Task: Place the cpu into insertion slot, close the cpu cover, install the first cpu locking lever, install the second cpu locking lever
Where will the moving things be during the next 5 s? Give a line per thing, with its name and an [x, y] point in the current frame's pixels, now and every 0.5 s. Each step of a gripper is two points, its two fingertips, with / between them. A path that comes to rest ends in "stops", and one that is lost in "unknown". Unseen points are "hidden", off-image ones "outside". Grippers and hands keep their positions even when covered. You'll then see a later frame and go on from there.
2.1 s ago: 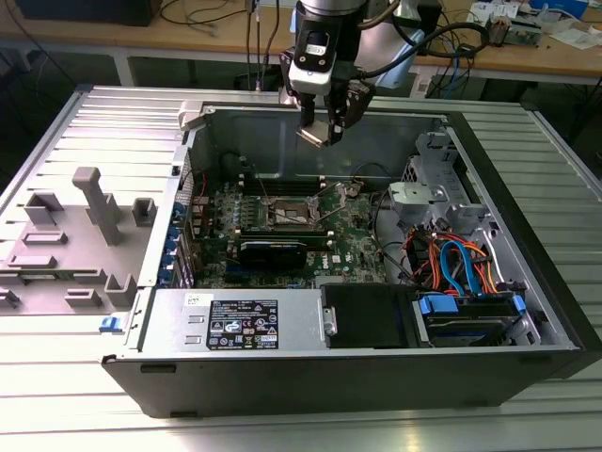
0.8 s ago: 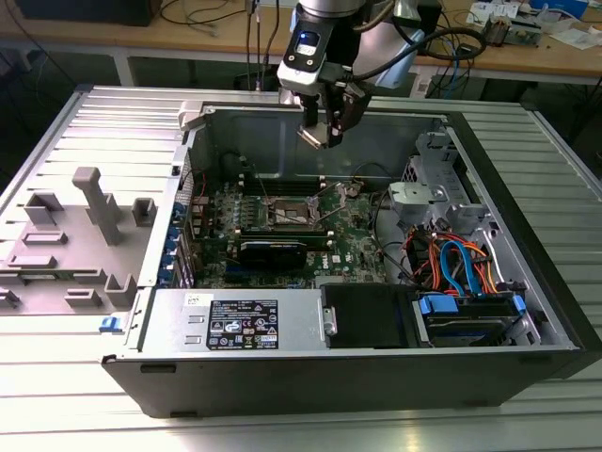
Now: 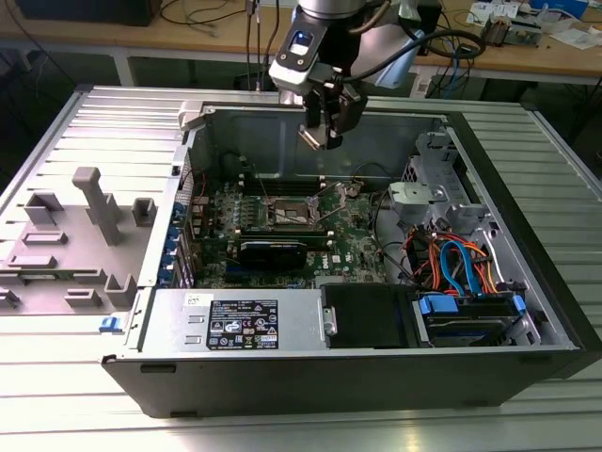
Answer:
gripper: [330, 146]/[314, 129] [330, 147]/[315, 130] [330, 148]/[316, 130] [329, 149]/[317, 131] [328, 150]/[318, 132] [327, 152]/[319, 134] [326, 155]/[321, 135] stops

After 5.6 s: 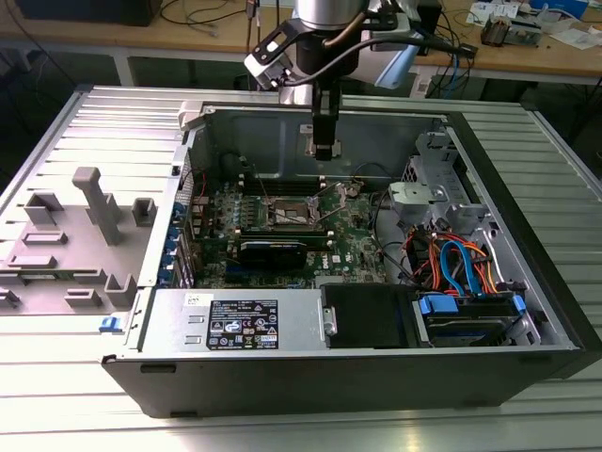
silver CPU chip: [324, 147] [322, 147] [320, 148] [319, 148] [318, 149] [318, 150] [316, 153] stops

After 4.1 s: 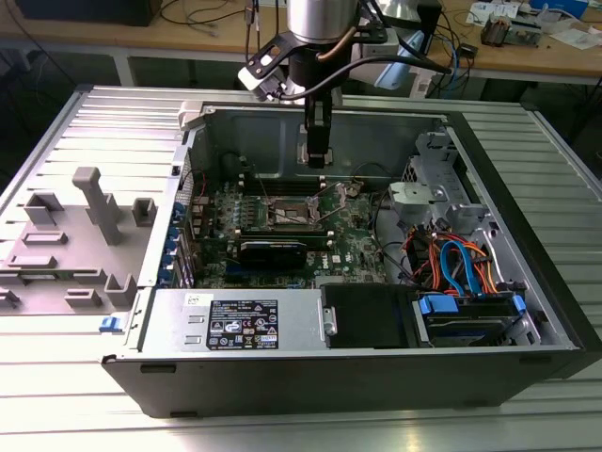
silver CPU chip: [315, 154] [315, 155] [314, 156] [314, 158] [312, 162] [310, 166] [309, 170] [307, 173] stops
gripper: [316, 166]/[315, 147] [316, 166]/[315, 147] [316, 166]/[315, 147] [315, 170]/[313, 150] [312, 175]/[309, 155] [308, 180]/[305, 161] [305, 183]/[303, 163] [308, 185]/[305, 165] stops

